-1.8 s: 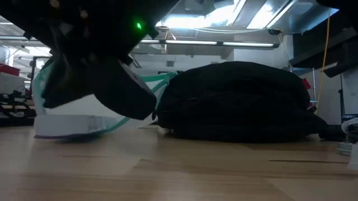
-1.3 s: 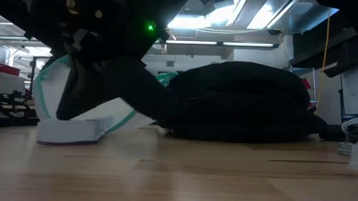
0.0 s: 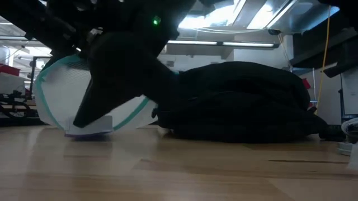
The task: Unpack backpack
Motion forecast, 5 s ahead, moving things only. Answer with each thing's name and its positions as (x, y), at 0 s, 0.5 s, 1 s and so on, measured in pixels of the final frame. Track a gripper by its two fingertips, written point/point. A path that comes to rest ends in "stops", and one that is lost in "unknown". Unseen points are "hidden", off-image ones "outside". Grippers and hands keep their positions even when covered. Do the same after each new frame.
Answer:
white mesh bag with teal zipper: (97, 95) (94, 94) (90, 92) (83, 92) (75, 92) (70, 93) (67, 94) (64, 96) (64, 92) (77, 93) (81, 92)
white box with purple edge: (89, 126) (99, 124) (108, 108) (107, 97) (105, 94) (102, 90) (100, 88) (99, 91) (102, 99) hidden hidden
robot's left gripper: (112, 72)/(112, 71) (110, 73)/(110, 73) (110, 69)/(110, 69) (109, 70)/(109, 69) (111, 70)/(112, 70) (119, 57)/(119, 57) (119, 57)/(119, 57) (117, 61)/(117, 61) (123, 46)/(123, 46) (123, 40)/(123, 40) (120, 39)/(120, 39)
robot's right gripper: (78, 112)/(78, 112) (86, 114)/(86, 114) (117, 109)/(117, 109) (139, 84)/(139, 84) (145, 85)/(145, 85) (142, 84)/(142, 84) (134, 75)/(134, 75) (133, 75)/(133, 75) (132, 73)/(132, 73) (134, 61)/(134, 61) (143, 81)/(143, 81)

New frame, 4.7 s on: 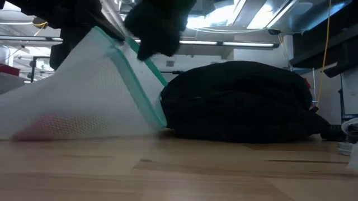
white mesh bag with teal zipper: (81, 93) (81, 91) (84, 90) (84, 88) (83, 85) (80, 81) (78, 79) (78, 79) (77, 84) (72, 88) (73, 82)
soft white packet: (355, 157) (355, 157) hidden hidden hidden (350, 135) (310, 68) (158, 52) hidden hidden hidden
robot's left gripper: (123, 40)/(123, 40) (119, 39)/(119, 38) (121, 32)/(121, 32) (119, 30)/(119, 29) (113, 24)/(113, 24) (106, 19)/(106, 19) (106, 19)/(106, 19) (106, 21)/(106, 21) (109, 23)/(109, 23) (107, 32)/(107, 32) (108, 27)/(108, 27)
robot's right gripper: (142, 53)/(142, 53) (161, 85)/(161, 85) (335, 62)/(315, 71) outside outside outside (323, 56)/(323, 56) (158, 37)/(158, 37) (76, 57)/(76, 57) (61, 75)/(61, 75) (26, 38)/(58, 58)

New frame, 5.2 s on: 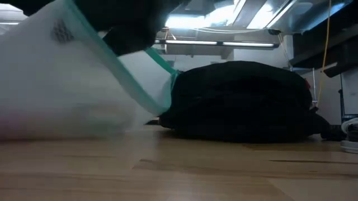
white mesh bag with teal zipper: (74, 79) (85, 87) (88, 85) (93, 82) (95, 82) (95, 82) (95, 82) (95, 82) (95, 82) (95, 82) (91, 77)
grey-brown packet: hidden hidden hidden hidden hidden (354, 52) (349, 48) (329, 37) (236, 15) (158, 55) hidden
robot's left gripper: (108, 30)/(108, 29) (109, 30)/(109, 30) (109, 30)/(109, 30) (116, 10)/(116, 10) stops
robot's right gripper: (54, 22)/(87, 51) outside/(161, 5) outside/(342, 11) outside outside outside outside outside outside (145, 43)/(146, 43) (96, 53)/(108, 58)

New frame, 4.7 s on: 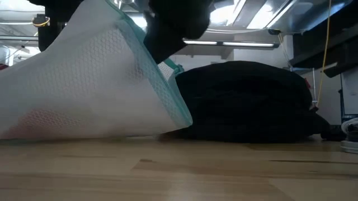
white mesh bag with teal zipper: (95, 82) (88, 74) (93, 75) (95, 78) (94, 81) stops
robot's right gripper: (136, 65)/(139, 63) (79, 36)/(93, 46) (58, 16)/(83, 45) (218, 24)/(209, 48) outside outside outside outside outside outside outside

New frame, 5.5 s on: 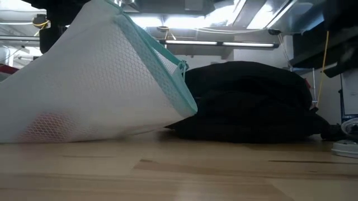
dark coiled cable: hidden hidden (130, 49) (145, 56) (140, 52) (141, 70) (145, 95) (147, 105) stops
robot's right gripper: outside (268, 10)/(254, 49) (113, 6)/(130, 36) (129, 62)/(140, 63) (127, 54)/(140, 55) (119, 48)/(139, 51) (126, 3)/(138, 35) outside/(341, 49) outside outside outside

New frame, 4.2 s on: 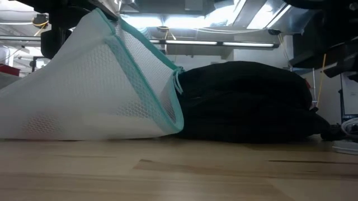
flat white bundle: (347, 147) (347, 147) (346, 146) (347, 145) (347, 145) (345, 144) (344, 143) (342, 143) (342, 143) (342, 143) (337, 126)

